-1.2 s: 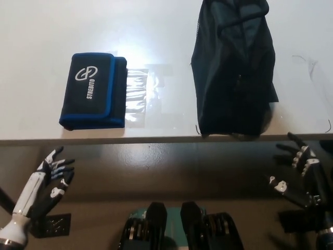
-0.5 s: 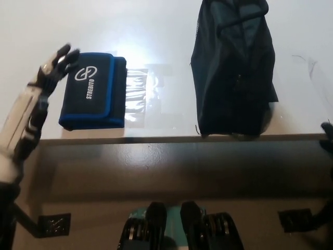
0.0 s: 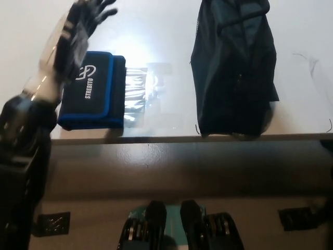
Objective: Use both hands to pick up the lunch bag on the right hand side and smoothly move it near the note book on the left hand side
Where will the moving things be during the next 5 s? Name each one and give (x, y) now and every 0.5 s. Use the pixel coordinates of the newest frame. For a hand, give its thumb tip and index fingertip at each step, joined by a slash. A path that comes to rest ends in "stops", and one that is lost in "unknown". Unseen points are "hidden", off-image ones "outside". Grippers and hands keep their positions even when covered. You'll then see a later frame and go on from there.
dark lunch bag: (234, 64) (234, 64) (234, 64) (232, 62) (220, 56) (203, 54) (179, 52) (158, 55) (151, 56) (146, 56) (147, 58)
left robot hand: (76, 6)/(99, 0) (113, 0)/(136, 0) (156, 1)/(175, 0) (202, 5)/(212, 0) (198, 5)/(206, 0) (181, 2)/(191, 0) (153, 0)/(165, 0) (124, 1)/(137, 0) (111, 0)/(127, 0) (102, 0)/(119, 0) (88, 0)/(105, 0)
right robot hand: outside (318, 31)/(326, 9) (298, 19)/(307, 0) (281, 25)/(289, 0) (246, 12)/(253, 0) (227, 8)/(233, 0) (203, 9)/(208, 0) (171, 16)/(179, 0) (163, 14)/(171, 0) (155, 11)/(165, 0) (165, 10)/(180, 0)

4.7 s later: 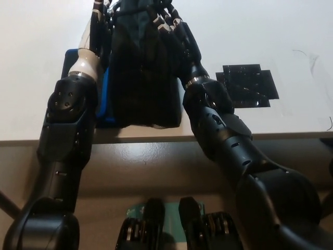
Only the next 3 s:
left robot hand: (99, 0)/(116, 0) (81, 0)/(98, 0) (52, 14)/(65, 11) (36, 87)/(51, 70) (11, 166)/(27, 139) (19, 181)/(30, 151) (24, 181)/(34, 153)
right robot hand: (151, 9)/(162, 0) (174, 11)/(191, 0) (249, 25)/(269, 8) (281, 93)/(305, 54) (297, 169)/(328, 124) (283, 177)/(313, 133) (282, 174)/(314, 131)

